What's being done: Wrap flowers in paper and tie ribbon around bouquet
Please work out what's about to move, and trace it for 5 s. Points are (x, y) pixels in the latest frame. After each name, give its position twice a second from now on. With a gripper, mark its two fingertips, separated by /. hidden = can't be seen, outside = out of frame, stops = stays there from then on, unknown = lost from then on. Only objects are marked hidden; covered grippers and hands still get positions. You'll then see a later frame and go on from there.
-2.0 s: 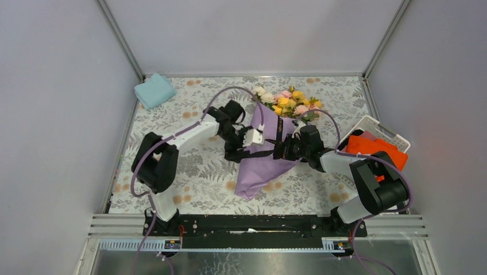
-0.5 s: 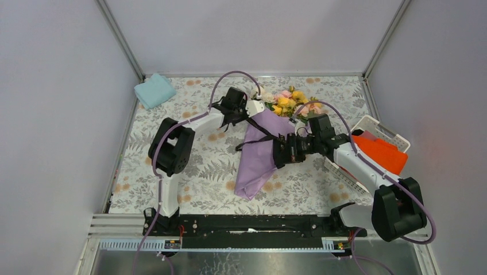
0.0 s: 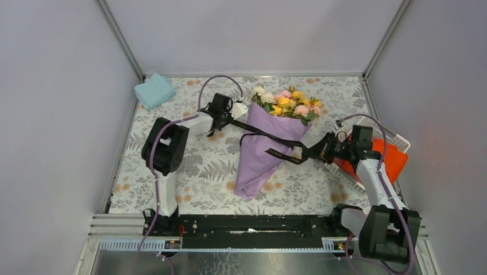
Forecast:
flower bouquet in purple paper: (272, 137) (272, 137) (273, 135) (273, 134) (273, 134) (273, 134) (264, 135) (266, 138) (266, 137) (256, 138) (242, 145)
black ribbon with gold lettering: (274, 143) (278, 141) (272, 139) (269, 138) (267, 139) (262, 138) (266, 139) (259, 148) (251, 155) (243, 158) (244, 160)
robot's left gripper: (220, 120)/(220, 120) (197, 128)/(197, 128) (179, 146)/(179, 146) (174, 151)/(174, 151) (222, 135)/(228, 153) (237, 140)/(237, 140) (221, 144)/(221, 144) (235, 161)/(235, 161) (268, 162)/(268, 162) (237, 145)/(237, 145) (221, 140)/(221, 140)
robot's right gripper: (302, 153)/(302, 153) (332, 139)/(332, 139) (351, 124)/(351, 124) (353, 121)/(353, 121) (308, 112)/(308, 112) (304, 111)/(304, 111) (347, 121)/(347, 121) (294, 127)/(294, 127) (272, 115)/(272, 115) (304, 127)/(304, 127) (282, 161)/(282, 161)

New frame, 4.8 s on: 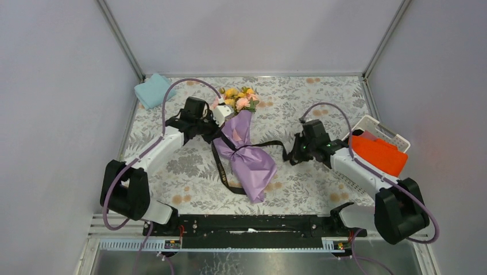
flower bouquet in purple paper: (243, 145) (241, 145) (239, 145) (236, 144) (234, 143) stops
black ribbon with gold lettering: (239, 159) (249, 161) stops
robot's left gripper: (222, 136)/(222, 136) (222, 147)/(222, 147) (224, 148)/(224, 148) (224, 150)/(224, 150) (207, 151)/(211, 160) (208, 150)/(213, 167) (216, 155)/(218, 162) (208, 140)/(212, 152) (217, 146)/(219, 153) (221, 154)/(221, 154) (222, 150)/(222, 150)
robot's right gripper: (289, 156)/(289, 156) (281, 149)/(293, 150) (243, 147)/(248, 135) (223, 149)/(224, 146) (224, 146)/(224, 146) (224, 147)/(224, 147) (223, 147)/(223, 147) (221, 146)/(221, 146) (221, 145)/(221, 145) (221, 146)/(221, 145) (219, 158)/(220, 145)

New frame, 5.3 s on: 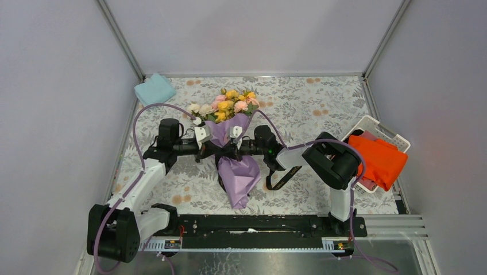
black ribbon with gold lettering: (248, 163) (248, 163) (248, 163) (248, 163) (246, 162) (244, 159) (243, 158) (243, 157) (231, 147) (223, 144) (221, 153)
robot's left gripper: (222, 150)/(222, 150) (215, 135)/(215, 151) (219, 140)/(220, 155) (222, 151)/(222, 151) (221, 150)/(221, 150) (222, 147)/(222, 147) (222, 147)/(222, 147) (222, 147)/(222, 147) (220, 146)/(220, 146) (218, 152)/(218, 152) (220, 152)/(220, 152)
robot's right gripper: (216, 153)/(216, 153) (218, 155)/(218, 155) (218, 155)/(218, 155) (218, 154)/(218, 154) (250, 147)/(260, 138) (264, 188)/(278, 184) (269, 183)/(282, 179) (284, 177)/(284, 177) (227, 98)/(227, 98) (184, 122)/(187, 121) (228, 144)/(233, 131)

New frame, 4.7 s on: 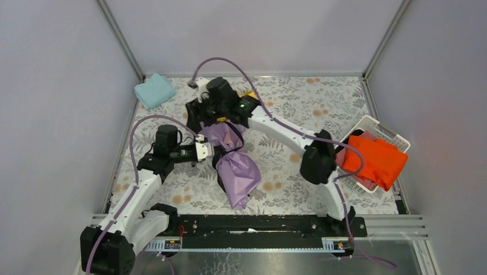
black ribbon with gold lettering: (224, 148) (218, 156) (214, 155) (212, 154) (212, 154) (212, 154) (213, 152) (216, 147) (222, 154) (229, 170) (232, 176)
robot's left gripper: (219, 152)/(219, 152) (220, 152)/(220, 152) (220, 151)/(220, 151) (191, 112)/(201, 126) (182, 122)/(188, 129) (191, 123)/(194, 127) (195, 124)/(195, 124) (177, 112)/(177, 112) (197, 176)/(197, 176) (240, 185)/(240, 185) (258, 164)/(256, 178)
robot's right gripper: (188, 127)/(199, 119) (224, 157)/(225, 144) (219, 150)/(219, 150) (219, 149)/(219, 149) (220, 148)/(220, 148) (221, 145)/(221, 145) (222, 147)/(222, 147) (222, 144)/(222, 144) stops

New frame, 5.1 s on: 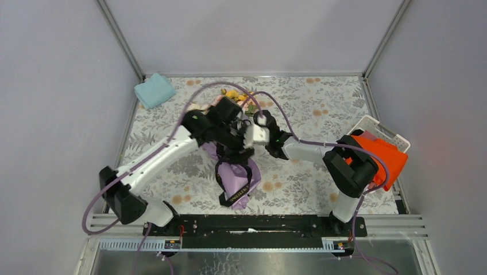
robot's left gripper: (248, 149)/(248, 163) (211, 140)/(215, 152) (215, 141)/(216, 148) (218, 145)/(218, 145) (214, 147)/(214, 147) (213, 146)/(213, 146) (209, 152)/(209, 152) (209, 155)/(209, 155) stops
robot's right gripper: (222, 141)/(222, 141) (219, 144)/(219, 144) (218, 145)/(218, 145) (218, 146)/(218, 146) (227, 139)/(229, 130) (230, 145)/(230, 144) (231, 143)/(231, 143) (231, 163)/(231, 156) (226, 140)/(227, 134) (229, 151)/(230, 151) (223, 160)/(225, 158)

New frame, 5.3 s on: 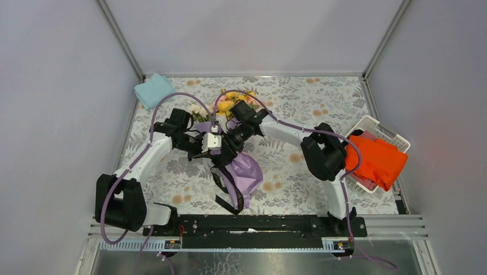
robot's left gripper: (211, 157)/(211, 157) (210, 159)/(210, 159) (201, 150)/(201, 160) (211, 173)/(207, 180) (221, 178)/(216, 185) (218, 177)/(217, 179) (222, 169)/(222, 169) (222, 161)/(222, 161) (222, 159)/(222, 159) (222, 157)/(222, 157) (224, 152)/(224, 152)

